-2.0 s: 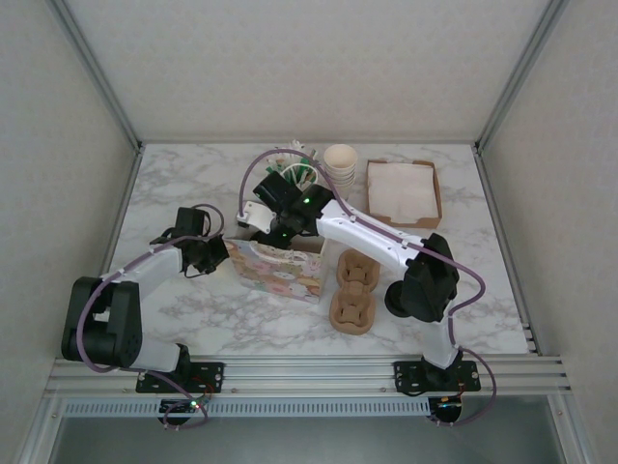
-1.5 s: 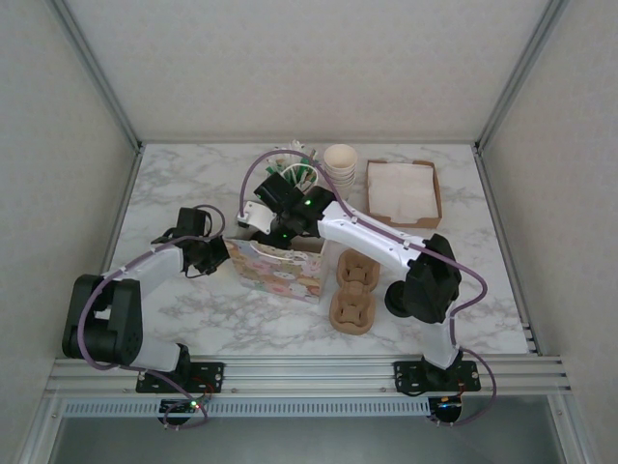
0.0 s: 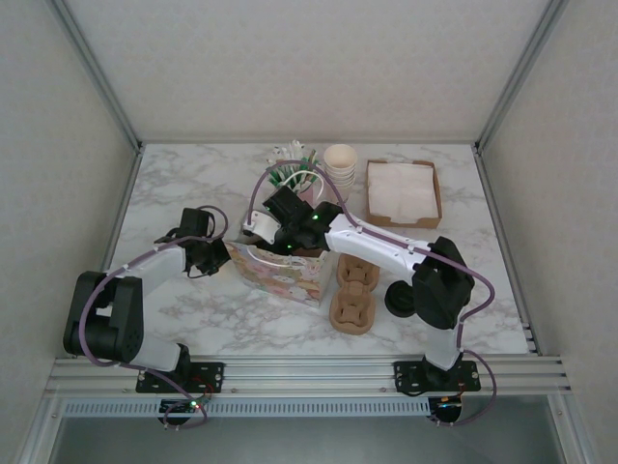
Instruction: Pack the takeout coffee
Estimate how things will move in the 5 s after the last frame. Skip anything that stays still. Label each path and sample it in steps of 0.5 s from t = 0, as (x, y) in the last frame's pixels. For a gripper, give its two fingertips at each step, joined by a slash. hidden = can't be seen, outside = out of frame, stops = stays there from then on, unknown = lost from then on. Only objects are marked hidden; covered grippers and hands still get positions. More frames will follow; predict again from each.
patterned paper bag: (281, 260) (282, 260) (284, 259) (289, 257) stops
robot's left gripper: (220, 262)/(234, 252) (215, 249)/(229, 239) (200, 214)/(218, 204) (197, 216)/(216, 206) (197, 217)/(217, 207) (197, 217)/(218, 208) (197, 218)/(218, 208) (196, 217)/(217, 207) (198, 214)/(219, 205) (199, 202)/(222, 194) (215, 164)/(232, 159)
robot's right gripper: (262, 261)/(271, 243) (264, 262)/(273, 243) (265, 262)/(275, 244) (271, 259)/(284, 239) (267, 255)/(287, 231) (263, 242)/(285, 218) (273, 237)/(290, 219) (280, 235)/(295, 219) (285, 239)/(300, 222) (300, 217)/(322, 196) (373, 178)/(402, 176)

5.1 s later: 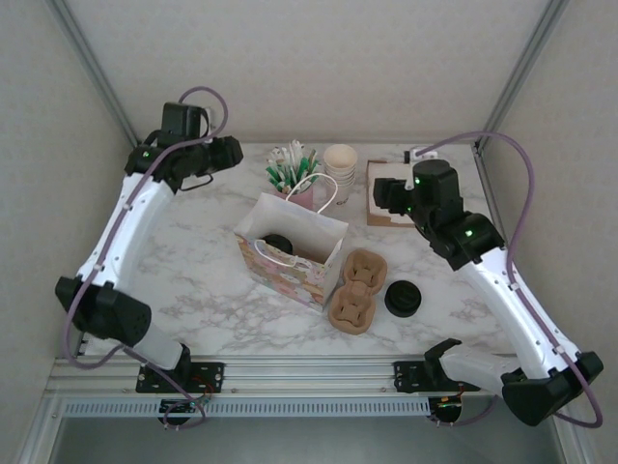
white wrapped straw: (284, 169) (284, 169) (284, 169) (284, 169) (284, 168) (283, 162) (282, 157) (258, 119) (247, 148) (249, 212) (276, 220)
robot's left gripper: (218, 157)/(234, 152) (258, 138)/(267, 136) (264, 159)/(270, 159) (265, 161)/(270, 160) (270, 162)/(270, 162) (274, 154)/(274, 154) (272, 140)/(272, 140) (241, 111)/(241, 111) (212, 142)/(212, 142) (212, 204)/(212, 204) (245, 195)/(255, 196)
robot's right gripper: (383, 181)/(412, 181) (394, 184)/(423, 188) (389, 187)/(417, 190) (388, 187)/(417, 190) (387, 187)/(416, 190) (384, 188)/(414, 190) (381, 189)/(412, 189) (382, 188)/(414, 188) (386, 188)/(419, 188) (393, 188)/(426, 189) (395, 198)/(429, 199)

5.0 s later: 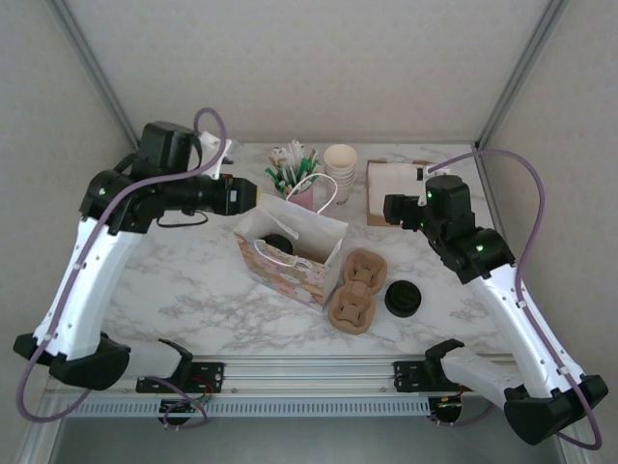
white wrapped straw: (276, 220) (284, 235) stops
white paper napkin: (402, 191) (402, 191) (402, 191) (402, 191) (402, 191) (402, 191) (402, 191) (402, 191) (402, 191) (400, 189) (391, 175)
robot's left gripper: (245, 195)/(256, 196) (226, 177)/(251, 179) (196, 186)/(217, 179) (179, 210)/(197, 196) (182, 211)/(199, 197) (181, 211)/(200, 197) (182, 212)/(200, 198) (182, 212)/(201, 198) (182, 212)/(201, 198) (179, 209)/(199, 197) (191, 176)/(219, 178)
robot's right gripper: (395, 198)/(430, 199) (400, 198)/(430, 209) (409, 197)/(427, 219) (402, 198)/(415, 218) (399, 209)/(407, 224) (399, 209)/(405, 222) (400, 207)/(405, 217) (400, 203)/(404, 212) (399, 201)/(403, 209) (404, 195)/(404, 196) (402, 160)/(403, 160)

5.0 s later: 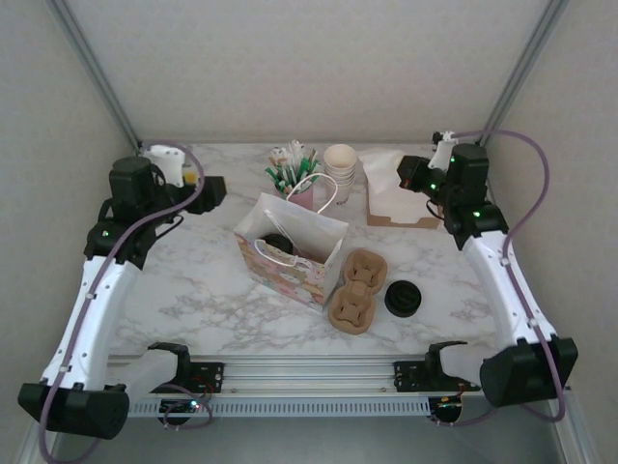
white paper napkin: (391, 175) (354, 178) (330, 206) (324, 210) (324, 208) (319, 203) (311, 196) (307, 196) (301, 199) (305, 202) (307, 202)
robot's left gripper: (190, 176)/(218, 178) (231, 153)/(260, 188) (277, 162)/(294, 214) (303, 173)/(312, 225) (308, 191)/(311, 212) (295, 190)/(296, 191) (281, 180)/(282, 181) (292, 175)/(292, 176) (292, 178)/(292, 179) (301, 181)/(301, 182) (304, 182)/(305, 183)
robot's right gripper: (402, 160)/(403, 160) (375, 173)/(376, 173) (350, 203)/(350, 203) (321, 217)/(321, 217) (321, 223)/(321, 222) (318, 236)/(328, 206) (328, 192)/(346, 177) (305, 196)/(320, 184) (304, 207)/(311, 183) (304, 218)/(309, 191) (300, 225)/(300, 224)

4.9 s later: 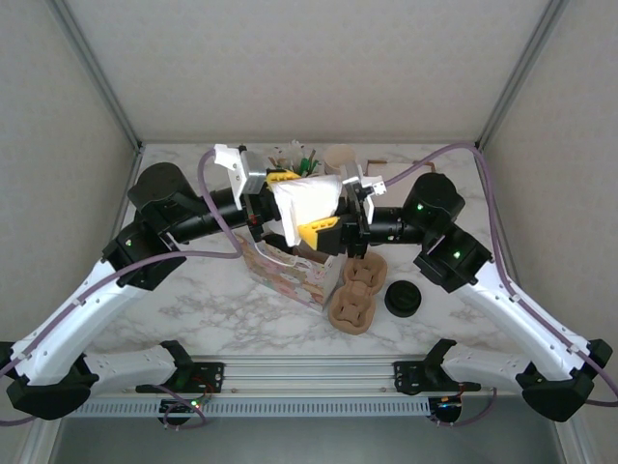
white paper napkin: (306, 204) (309, 196) (310, 199) (299, 223) (300, 232) (309, 249) stops
robot's left gripper: (304, 182)/(305, 183) (288, 169)/(305, 201) (217, 178)/(257, 207) (201, 191)/(243, 212) (185, 193)/(230, 209) (185, 193)/(230, 208) (181, 191)/(228, 205) (159, 192)/(208, 194) (134, 226)/(174, 209) (141, 239)/(177, 224) (152, 241)/(187, 230)
robot's right gripper: (298, 228)/(298, 218) (307, 217)/(307, 217) (312, 211)/(312, 211) (312, 238)/(312, 237) (313, 240)/(314, 240) (309, 251)/(320, 238) (324, 222)/(340, 207) (386, 203)/(430, 188) (413, 205)/(455, 206) (422, 223)/(457, 232) (411, 226)/(445, 232)

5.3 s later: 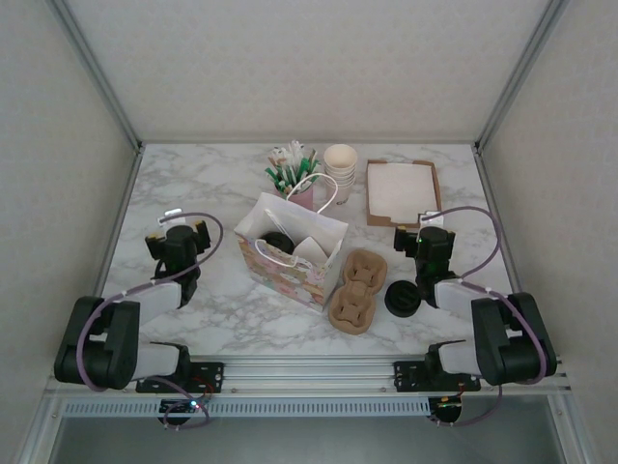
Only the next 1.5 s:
robot's left gripper: (155, 235)/(190, 224) (169, 230)/(202, 223) stops

